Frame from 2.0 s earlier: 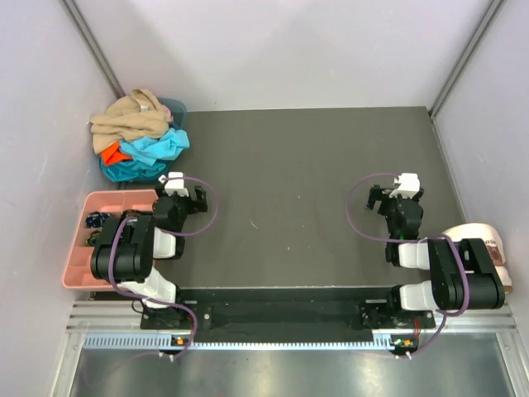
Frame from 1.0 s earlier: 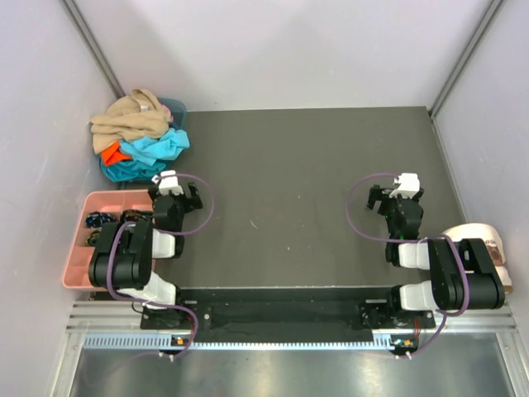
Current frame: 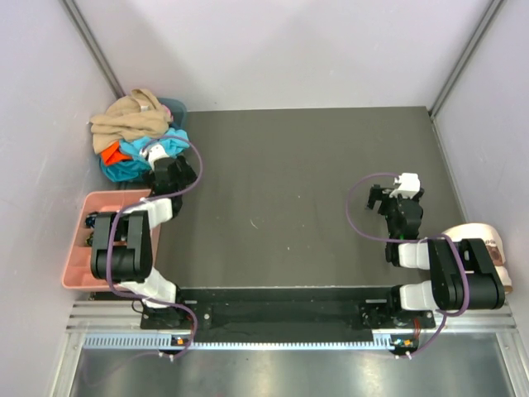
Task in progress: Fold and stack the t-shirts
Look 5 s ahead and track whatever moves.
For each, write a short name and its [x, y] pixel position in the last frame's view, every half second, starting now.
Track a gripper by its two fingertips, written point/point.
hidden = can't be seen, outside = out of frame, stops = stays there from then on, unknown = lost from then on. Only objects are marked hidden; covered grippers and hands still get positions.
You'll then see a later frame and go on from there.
tan t-shirt: [130, 121] [130, 121] [130, 121] [130, 121] [130, 121] [129, 121] [131, 120] [165, 98] [216, 97] [290, 129] [295, 159]
robot's left gripper: [166, 184]/[188, 171] [165, 165]/[188, 153] [152, 142]/[177, 129] [134, 117]/[161, 106] [137, 123]/[162, 118] [131, 125]/[131, 125] [144, 112]/[144, 112] [170, 61]/[170, 61] [198, 30]/[198, 30] [293, 72]/[293, 72] [287, 97]/[287, 97]
robot's right gripper: [373, 188]/[401, 190] [373, 158]/[403, 164] [350, 169]/[380, 173] [346, 182]/[375, 186] [342, 187]/[371, 191] [339, 191]/[368, 194] [339, 191]/[368, 194] [341, 188]/[370, 192] [354, 183]/[384, 190] [364, 178]/[395, 188] [365, 178]/[395, 188]

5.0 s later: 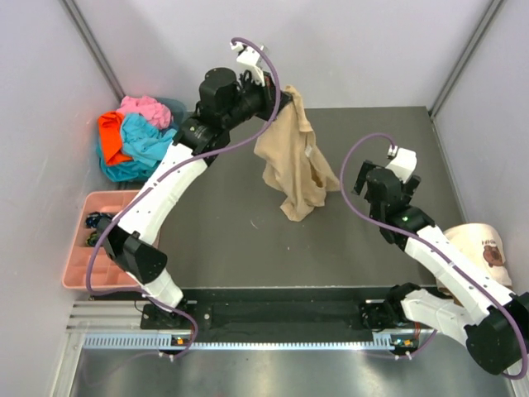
tan t-shirt: [296, 159] [285, 166] [274, 154] [272, 157] [273, 159] [273, 159] [281, 157] [304, 156] [318, 164] [320, 165] [322, 167]
robot's left gripper: [289, 96]/[289, 96] [281, 114]/[281, 114] [252, 98]/[252, 98] [254, 110]/[258, 110] [242, 120]/[261, 117] [239, 124]/[258, 121] [236, 135]/[256, 130] [244, 139]/[263, 134] [250, 147]/[270, 144] [263, 174]/[284, 173] [262, 180]/[280, 178]
robot's right gripper: [365, 178]/[396, 188] [363, 180]/[393, 189] [339, 189]/[368, 192] [304, 180]/[330, 179] [290, 183]/[311, 181] [295, 184]/[301, 183] [305, 172]/[305, 172] [355, 142]/[355, 142] [392, 146]/[392, 146] [391, 149]/[391, 149] [389, 151]/[389, 151]

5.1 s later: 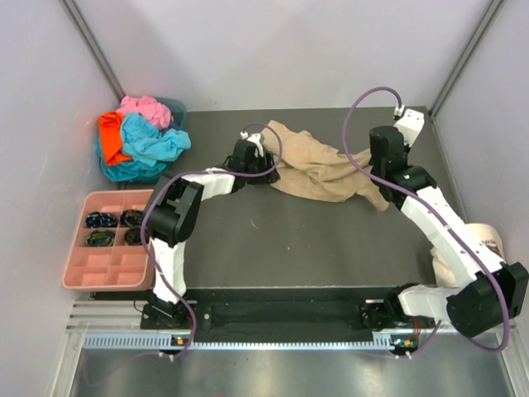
tan t-shirt: [322, 167] [322, 168] [306, 169] [307, 170] [301, 173] [284, 176] [301, 182] [298, 184] stops
robot's left gripper: [266, 179]/[279, 178] [275, 180]/[275, 180] [229, 116]/[229, 116] [209, 120]/[209, 120] [208, 134]/[208, 134] [195, 128]/[195, 128] [210, 151]/[233, 149] [210, 163]/[236, 157] [214, 192]/[237, 186] [213, 206]/[233, 200] [218, 208]/[230, 204]
robot's right gripper: [389, 152]/[389, 152] [389, 155]/[389, 155] [403, 148]/[403, 148] [418, 144]/[418, 144] [416, 146]/[416, 146] [403, 150]/[403, 150] [395, 154]/[395, 154] [386, 162]/[386, 162] stops

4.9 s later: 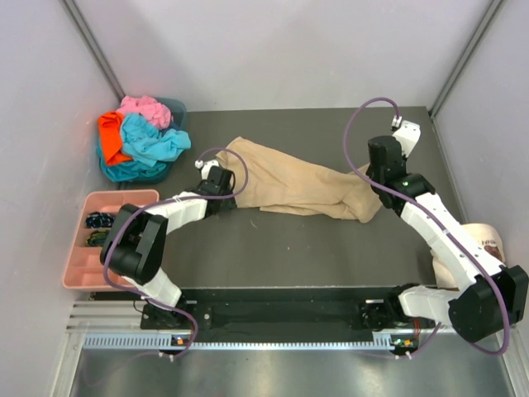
tan t-shirt: [296, 184] [296, 184] [294, 184] [286, 185] [284, 185] [281, 185] [281, 186] [280, 187] [281, 189] [283, 191] [284, 192]
robot's left gripper: [217, 208]/[231, 204] [223, 205]/[228, 204] [224, 202]/[224, 202] [195, 173]/[195, 173] [190, 176]/[190, 176] [190, 177]/[190, 177] [185, 175]/[185, 175] [185, 162]/[185, 162] [187, 163]/[187, 163] [186, 156]/[186, 156] [185, 156]/[185, 156]
robot's right gripper: [383, 164]/[383, 164] [383, 164]/[383, 164] [381, 165]/[381, 165] [373, 172]/[373, 172] [358, 167]/[358, 167] [327, 169]/[327, 169] [299, 180]/[299, 180] [334, 173]/[334, 173] [374, 177]/[374, 177] [363, 181]/[390, 190] [369, 196]/[394, 207]

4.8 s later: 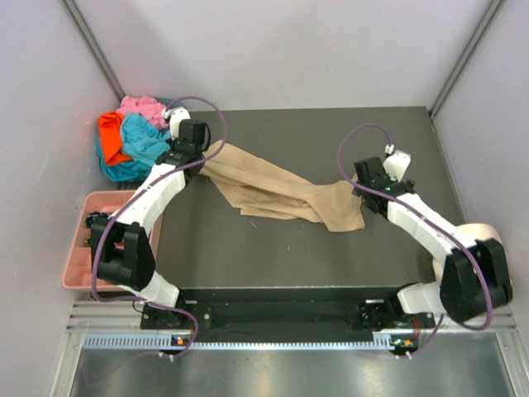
tan t-shirt: [283, 192] [284, 192] [284, 192] [284, 192] [284, 192] [284, 191] [284, 188] [283, 179] [282, 178] [288, 174] [302, 175]
robot's left gripper: [185, 156]/[185, 156] [186, 159]/[186, 159] [186, 160]/[186, 160] [186, 160]/[186, 160] [185, 160]/[185, 160] [184, 162]/[184, 162] [184, 163]/[184, 163] [157, 132]/[157, 132] [177, 119]/[177, 119] [180, 120]/[180, 120] [167, 119]/[167, 119]
robot's right gripper: [367, 189]/[394, 201] [365, 217]/[382, 224] [359, 224]/[373, 229] [359, 226]/[372, 231] [359, 221]/[371, 225] [361, 219]/[362, 220] [363, 199]/[363, 199] [401, 146]/[401, 146] [399, 125]/[399, 125] [408, 119]/[408, 119] [457, 129]/[457, 129]

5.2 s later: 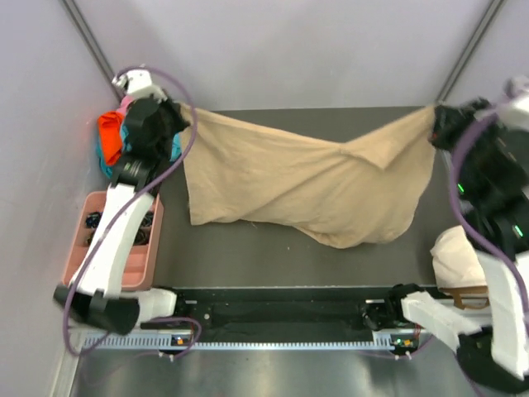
tan t-shirt: [308, 176] [285, 125] [298, 94] [289, 165] [290, 168] [291, 171] [291, 176] stops
robot's left gripper: [178, 105]/[178, 105] [188, 56]/[188, 56] [165, 95]/[165, 95] [203, 207]/[203, 207] [198, 211]/[198, 211] [194, 218]/[194, 218] [180, 233]/[203, 218] [179, 209]/[202, 194] [186, 203]/[210, 189] [185, 201]/[209, 188] [185, 206]/[209, 193]
robot's right gripper: [440, 104]/[440, 104] [390, 24]/[390, 24] [417, 68]/[417, 68] [375, 188]/[375, 188] [380, 202]/[380, 202] [389, 213]/[389, 213] [384, 211]/[408, 224] [383, 201]/[407, 214] [369, 169]/[392, 181] [364, 118]/[386, 123] [357, 138]/[376, 141]

